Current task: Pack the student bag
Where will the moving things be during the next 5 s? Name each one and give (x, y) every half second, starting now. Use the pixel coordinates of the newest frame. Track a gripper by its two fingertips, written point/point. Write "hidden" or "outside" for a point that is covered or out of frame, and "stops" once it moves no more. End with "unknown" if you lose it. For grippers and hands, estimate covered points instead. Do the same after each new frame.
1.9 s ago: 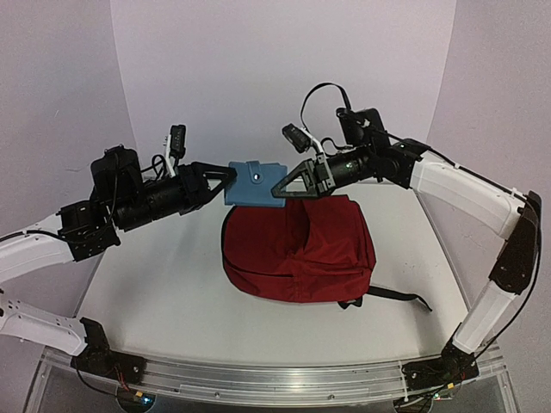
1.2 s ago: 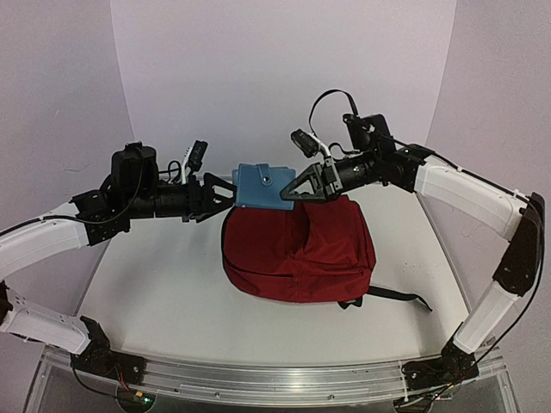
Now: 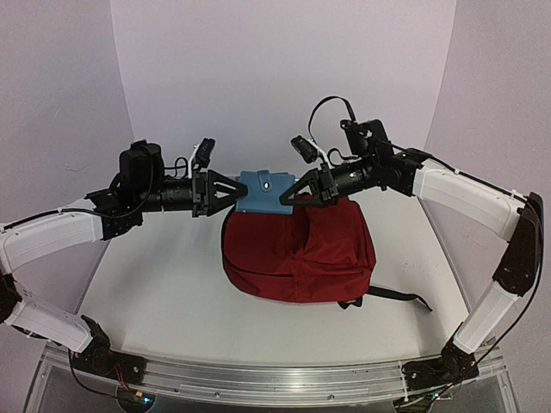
blue wallet: (265, 193) (262, 198) (262, 206) (271, 217) (273, 218) (274, 218) (285, 219) (297, 215) (307, 214) hidden hidden
left gripper: (247, 191)/(244, 188) (247, 199)/(244, 196) (249, 208)/(247, 205) (259, 219)/(257, 216) (262, 220)/(259, 217) (263, 220)/(261, 217) (273, 221)/(270, 218) (287, 216)/(284, 214) (302, 214)/(299, 211) (316, 215)/(313, 212) (308, 219)/(305, 214)
right gripper: (280, 200)/(282, 197) (286, 198)/(284, 194) (303, 215)/(298, 209) (312, 217)/(305, 209) (305, 220)/(297, 209) (304, 223)/(297, 213) (308, 223)/(302, 215) (310, 216)/(305, 211) (308, 213)/(304, 209) (309, 214)/(305, 210) (312, 218)/(308, 214)

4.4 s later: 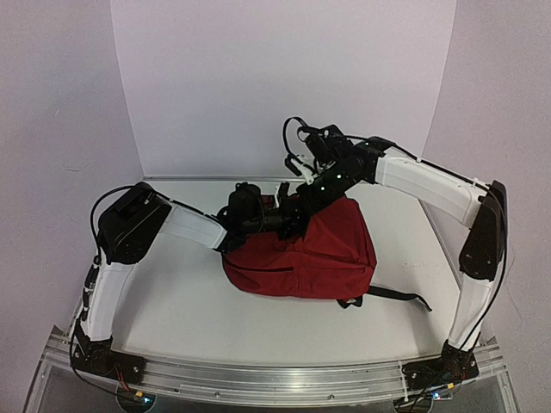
blue wallet: hidden hidden (319, 225) (319, 226) (317, 228) (315, 229) (309, 231) hidden hidden hidden hidden
red backpack: (299, 246) (298, 249) (298, 255) (297, 256) (296, 258) (296, 261) (290, 266) (288, 269) (288, 269) (287, 271) (285, 267)
left gripper: (317, 214)/(314, 212) (311, 219)/(308, 213) (291, 221)/(288, 216) (300, 215)/(296, 211) (297, 216)/(294, 213) (293, 218)/(290, 214) (279, 216)/(277, 213) (273, 215)/(272, 212) (274, 215)/(272, 212) (270, 213)/(269, 210) (269, 213)/(268, 210)
right gripper: (308, 213)/(304, 209) (313, 218)/(308, 213) (310, 220)/(306, 216) (310, 222)/(306, 218) (310, 224)/(306, 220) (310, 226)/(306, 223) (312, 227)/(307, 223) (305, 235)/(298, 225) (312, 245)/(304, 233) (315, 254)/(306, 242) (294, 268)/(288, 263)

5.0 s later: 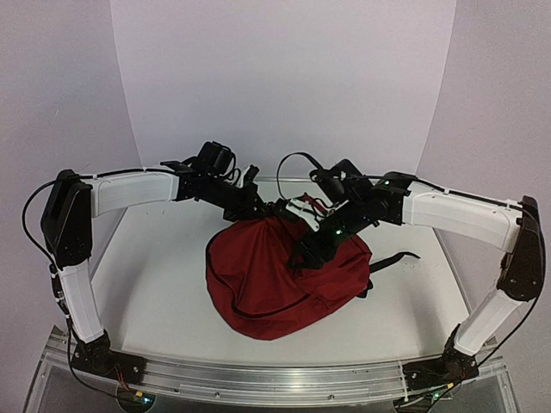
blue wallet: hidden hidden hidden hidden hidden hidden hidden (300, 269) hidden hidden (269, 238)
red backpack: (285, 267) (284, 268) (283, 269) (283, 269) (286, 270) (268, 259) (268, 235) (275, 232) (283, 237) (289, 241) (281, 205)
left gripper: (269, 213)/(268, 210) (251, 207)/(260, 200) (232, 210)/(250, 199) (199, 266)/(223, 249) (210, 273)/(223, 262) (231, 212)/(233, 207) (263, 163)/(264, 159) (284, 158)/(285, 155) (245, 188)/(255, 181) (223, 203)/(231, 198) (231, 157)/(232, 154)
right gripper: (294, 268)/(288, 263) (292, 240)/(287, 236) (293, 218)/(289, 214) (315, 219)/(310, 216) (317, 231)/(312, 227) (306, 275)/(302, 272) (323, 219)/(317, 212) (320, 199)/(317, 195) (320, 205)/(317, 202) (322, 208)/(319, 204) (317, 205)/(315, 202)

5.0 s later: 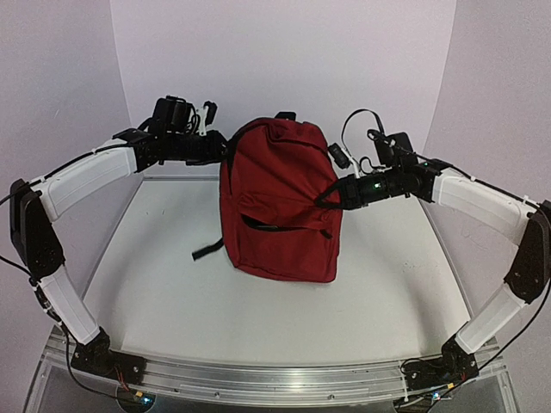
red backpack: (280, 200) (277, 203) (274, 206) (270, 207) (269, 208) (269, 210) (269, 213) (278, 219) (280, 234) (285, 249) (293, 257)
left gripper: (232, 152)/(232, 149) (259, 201)/(263, 197) (287, 251)/(294, 245) (300, 246)/(303, 241) (287, 235)/(288, 231) (268, 232)/(269, 228) (252, 230)/(252, 226) (253, 227)/(253, 224) (260, 223)/(260, 219) (272, 229)/(273, 226) (288, 242)/(289, 238)
right gripper: (316, 205)/(314, 201) (308, 205)/(306, 202) (300, 206)/(298, 202) (294, 208)/(292, 204) (291, 209)/(290, 205) (287, 213)/(285, 210) (286, 220)/(285, 217) (284, 234)/(281, 230) (291, 251)/(288, 244) (311, 266)/(311, 252) (319, 265)/(318, 254)

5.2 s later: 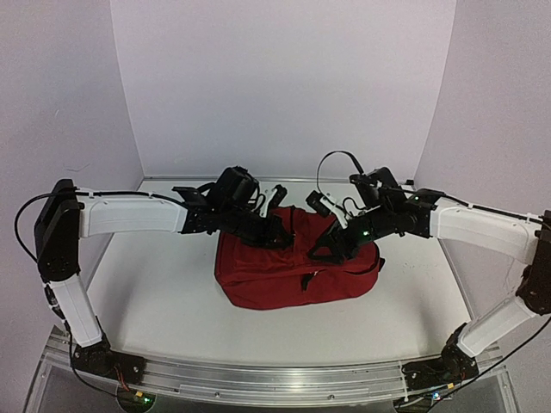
red backpack: (294, 257) (294, 257) (294, 259) (289, 265) (287, 268) (289, 268) (299, 262) stops
left gripper: (292, 243)/(293, 239) (294, 243)/(294, 239) (288, 234)/(290, 231) (286, 220)/(288, 217) (282, 214)/(284, 212) (272, 225)/(275, 223) (264, 225)/(265, 222) (268, 235)/(269, 232) (259, 233)/(260, 231) (251, 234)/(255, 230) (239, 246)/(254, 238)
right gripper: (313, 260)/(307, 255) (304, 264)/(300, 261) (301, 267)/(298, 263) (299, 282)/(295, 279) (299, 291)/(295, 287) (304, 286)/(300, 282) (357, 237)/(355, 234) (299, 237)/(294, 232) (293, 239)/(287, 234) (299, 242)/(293, 237) (328, 228)/(323, 224)

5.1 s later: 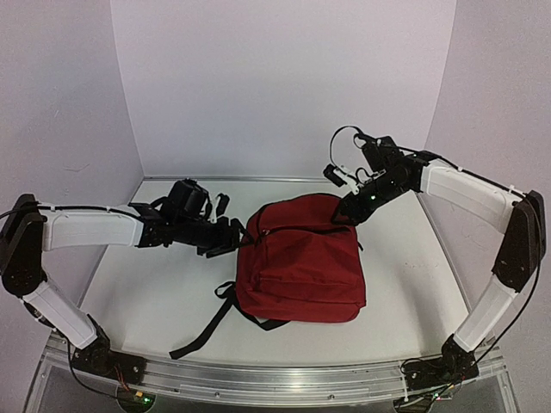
red backpack: (301, 261) (300, 268) (299, 277) (300, 284) (297, 275) (281, 279) (264, 284) (267, 284) (277, 272) (278, 270) (276, 260)
left gripper: (235, 250)/(254, 241) (228, 242)/(248, 232) (217, 214)/(238, 203) (235, 281)/(254, 271) (242, 228)/(257, 217) (207, 248)/(225, 235) (170, 274)/(190, 259) (178, 285)/(195, 270) (208, 209)/(223, 192) (205, 249)/(223, 233) (216, 249)/(234, 231)
right gripper: (337, 224)/(331, 220) (334, 222)/(328, 218) (336, 205)/(329, 201) (342, 240)/(338, 237) (347, 272)/(342, 268) (316, 254)/(311, 250) (283, 232)/(277, 229) (273, 251)/(269, 247) (305, 242)/(299, 238) (332, 255)/(326, 253) (335, 262)/(312, 260)

